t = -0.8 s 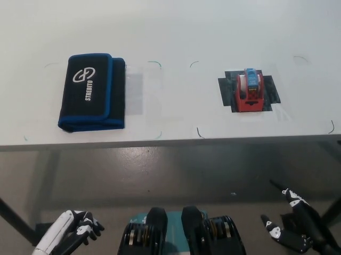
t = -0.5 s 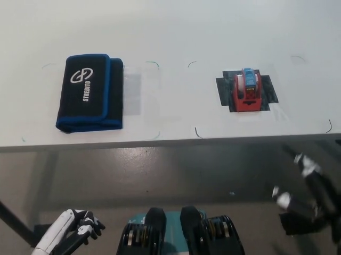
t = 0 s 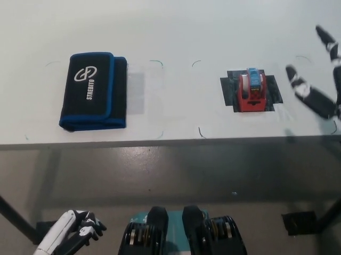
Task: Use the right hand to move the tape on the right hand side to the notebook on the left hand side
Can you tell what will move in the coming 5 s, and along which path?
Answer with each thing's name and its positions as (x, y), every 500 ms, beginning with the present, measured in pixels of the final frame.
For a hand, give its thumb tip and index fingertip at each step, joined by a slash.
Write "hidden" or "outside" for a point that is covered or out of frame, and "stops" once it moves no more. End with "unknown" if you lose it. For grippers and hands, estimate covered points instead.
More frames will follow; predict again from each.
red tape dispenser: (249, 90) (249, 90) (249, 90) (249, 90) (249, 90) (249, 90) (249, 90) (249, 90) (239, 91) (220, 92) (199, 96)
left robot hand: (91, 214) (93, 210) (93, 211) (94, 211) (94, 208) (94, 206) (94, 205) (95, 204) (95, 204) (96, 201) (97, 197)
right robot hand: (289, 67)/(318, 27) (308, 25)/(332, 0) (304, 19)/(320, 10) (294, 26)/(305, 26) (284, 48)/(293, 51) (280, 66)/(289, 68) (278, 69)/(287, 69) (269, 68)/(277, 68) (253, 68)/(261, 67) (232, 69)/(240, 68) (209, 72)/(218, 70)

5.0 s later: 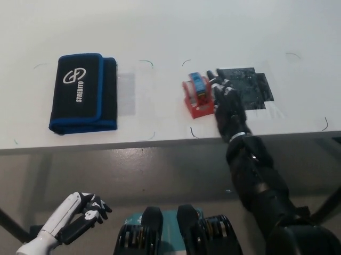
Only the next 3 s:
red tape dispenser: (199, 96) (158, 107) stops
left robot hand: (97, 197) (98, 196) (99, 196) (99, 197) (100, 198) (97, 185) (95, 190)
right robot hand: (209, 72)/(218, 70) (165, 83)/(173, 79) (163, 83)/(171, 79) (227, 92)/(234, 87) (292, 105)/(298, 99) (280, 199)/(293, 160) (264, 203)/(276, 165)

